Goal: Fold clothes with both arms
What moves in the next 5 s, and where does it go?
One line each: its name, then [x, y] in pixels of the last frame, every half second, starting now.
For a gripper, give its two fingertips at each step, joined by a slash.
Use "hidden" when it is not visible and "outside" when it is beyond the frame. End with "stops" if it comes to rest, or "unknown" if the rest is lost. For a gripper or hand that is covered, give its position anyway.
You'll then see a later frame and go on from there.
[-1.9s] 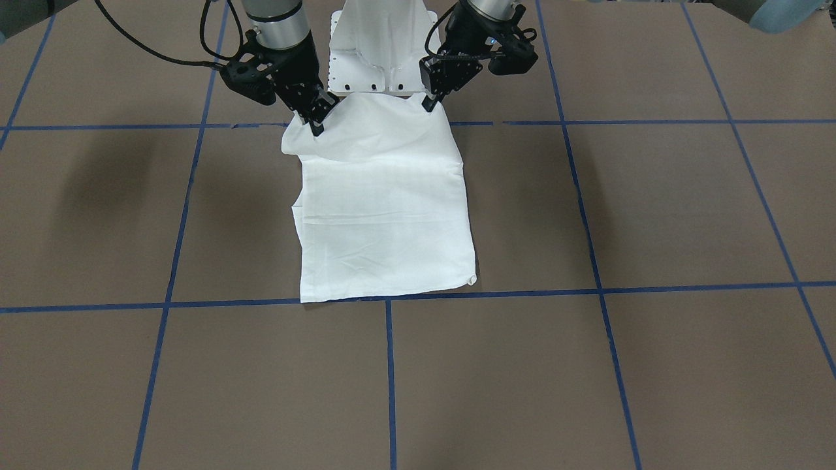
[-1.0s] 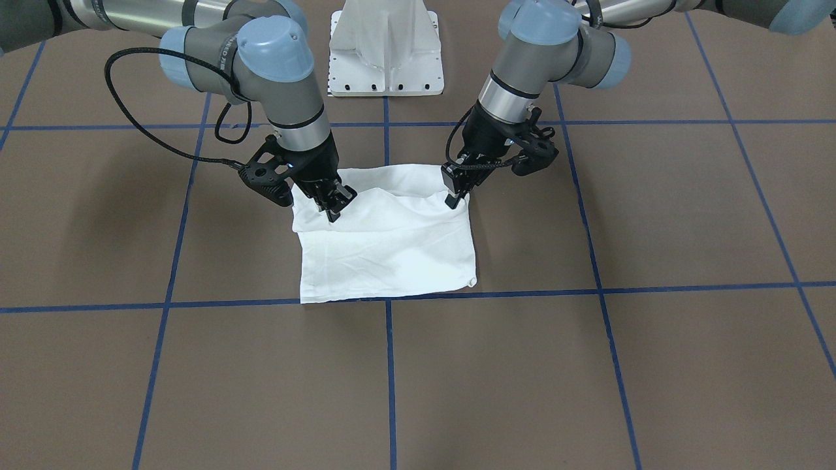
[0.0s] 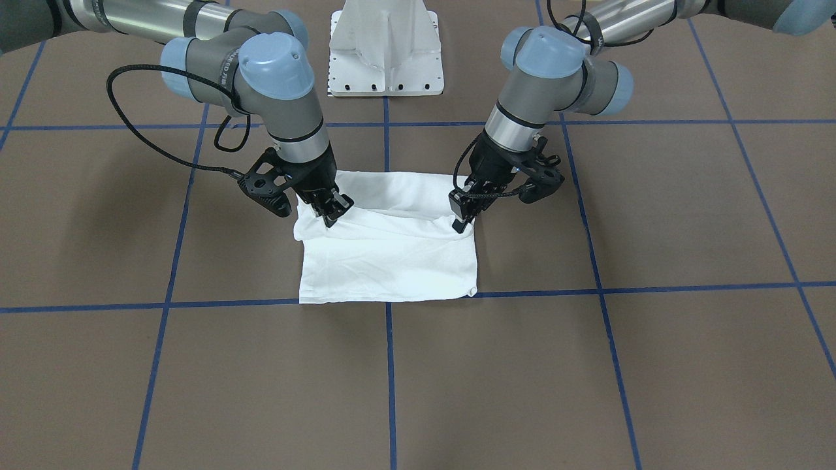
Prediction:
robot's left gripper: [459, 230]/[458, 231] [460, 227]/[452, 231] [480, 220]/[449, 233] [533, 229]/[499, 241] [596, 247]/[558, 257] [607, 252]/[570, 263] stops
robot's right gripper: [331, 224]/[329, 222] [340, 228]/[325, 219] [345, 236]/[309, 213] [347, 235]/[302, 223] [344, 247]/[296, 243] [340, 268]/[300, 253] [346, 279]/[312, 264] [339, 275]/[324, 269] [332, 270]/[330, 269] [309, 265]/[307, 264] [297, 268]/[286, 261]

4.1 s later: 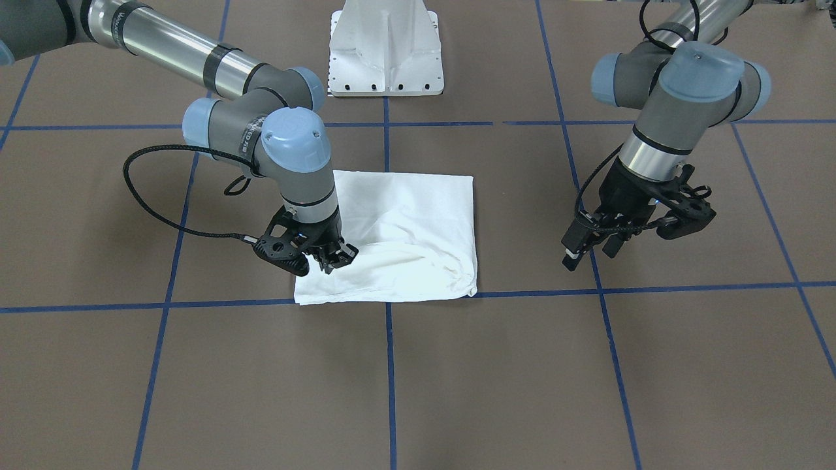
robot's left gripper: [606, 256]/[569, 267] [604, 256]/[567, 267] [604, 256]/[566, 266] [627, 257]/[587, 264] [777, 265]/[725, 265] outside outside outside outside outside outside
robot's right gripper: [328, 270]/[326, 269] [302, 263]/[301, 261] [293, 277]/[274, 264] [220, 321]/[170, 298] [26, 355]/outside outside outside outside outside outside outside

